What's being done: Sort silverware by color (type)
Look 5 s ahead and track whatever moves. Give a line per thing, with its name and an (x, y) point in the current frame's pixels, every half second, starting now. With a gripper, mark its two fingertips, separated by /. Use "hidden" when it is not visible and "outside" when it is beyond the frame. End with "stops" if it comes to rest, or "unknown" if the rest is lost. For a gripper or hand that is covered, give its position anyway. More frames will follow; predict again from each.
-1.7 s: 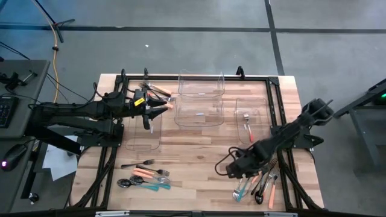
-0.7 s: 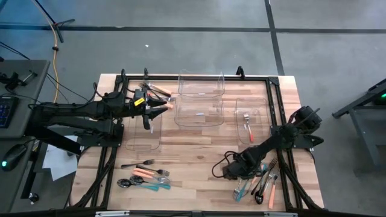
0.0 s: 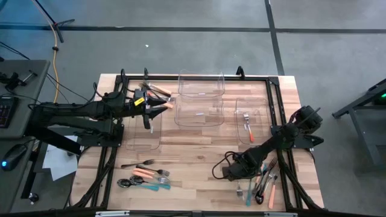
red-handled fork: (239, 180) (223, 153) (206, 125) (202, 115) (208, 114) (229, 111) (251, 115) (252, 125) stops
robot's left gripper: (167, 102)/(168, 107) (166, 99)/(167, 105) (169, 101)/(169, 107) (175, 100)/(174, 105) (174, 98)/(174, 103) (174, 94)/(174, 99) (174, 91)/(174, 96) (173, 90)/(174, 95) (173, 90)/(174, 95) (173, 90)/(174, 95) (168, 90)/(168, 95)
robot's right gripper: (237, 176)/(237, 176) (218, 162)/(218, 162) (202, 121)/(202, 121) (203, 116)/(203, 116) (202, 113)/(202, 113) (233, 112)/(233, 112) (254, 114)/(254, 114) (251, 124)/(251, 124) (253, 125)/(253, 125) (252, 125)/(255, 125) (240, 113)/(246, 109)

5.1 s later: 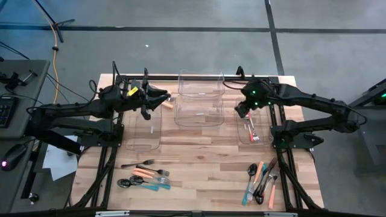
robot's left gripper: (167, 92)/(168, 97) (167, 93)/(168, 98) (168, 94)/(168, 99) (168, 94)/(168, 99) (166, 87)/(168, 90) (149, 86)/(154, 88) (149, 91)/(153, 93) (157, 73)/(160, 75) (162, 76)/(163, 80) (162, 69)/(166, 71) (152, 87)/(156, 88)
robot's right gripper: (234, 109)/(238, 105) (214, 101)/(215, 94) (214, 104)/(214, 96) stops

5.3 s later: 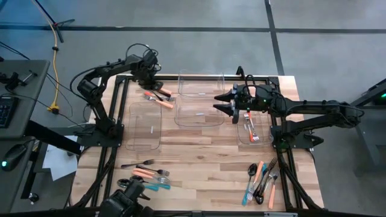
robot's left gripper: (148, 89)/(152, 91) (149, 93)/(153, 95) (149, 92)/(153, 95) (149, 95)/(152, 98) (149, 93)/(152, 96) (151, 92)/(153, 95) (150, 93)/(153, 96) (150, 89)/(152, 93) (154, 92)/(157, 95) stops

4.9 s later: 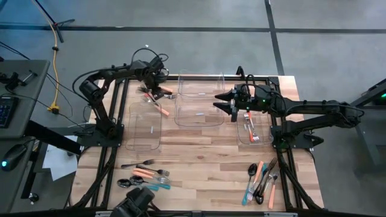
robot's left gripper: (157, 92)/(158, 95) (156, 95)/(158, 98) (157, 94)/(159, 97) (159, 94)/(160, 98) (161, 93)/(162, 96) (161, 95)/(162, 99) (162, 97)/(162, 97) (159, 90)/(159, 91) (162, 87)/(162, 87) (160, 85)/(160, 85) (171, 97)/(171, 97)

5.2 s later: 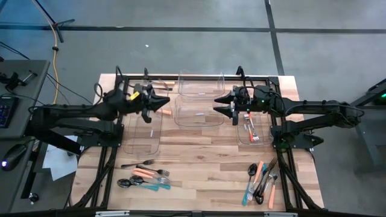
red-handled fork: (164, 91) (164, 91) (164, 91) (174, 91) (199, 92) (203, 96) (203, 96) (213, 98) (222, 99) (228, 100) (231, 100)
robot's left gripper: (170, 99)/(170, 99) (170, 99)/(170, 99) (170, 99)/(170, 99) (180, 94)/(180, 94) (202, 95)/(202, 95) (205, 99)/(205, 99) (205, 99)/(205, 99) (201, 96)/(201, 100) (176, 99)/(176, 103) (171, 102)/(171, 102) (171, 102)/(171, 102)
robot's right gripper: (214, 108)/(214, 101) (214, 108)/(214, 101) (214, 108)/(214, 101) (211, 109)/(211, 102) (201, 108)/(202, 102) (200, 109)/(201, 103) (200, 108)/(200, 107) (200, 110)/(200, 110) (220, 105)/(220, 105) (225, 108)/(225, 108) (227, 104)/(227, 104)

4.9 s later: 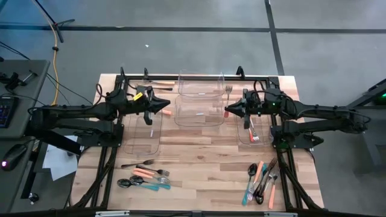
red-handled fork: (227, 101) (243, 107) (250, 124) (249, 127) (244, 127) stops
robot's right gripper: (225, 108)/(225, 108) (249, 116)/(249, 116) (253, 130)/(253, 130) (252, 131)/(252, 131) (250, 131)/(253, 131) (247, 119)/(252, 118) (228, 104)/(229, 98) (225, 106)/(227, 100) (226, 111)/(226, 108) (242, 158)/(246, 157) (262, 187)/(269, 185)

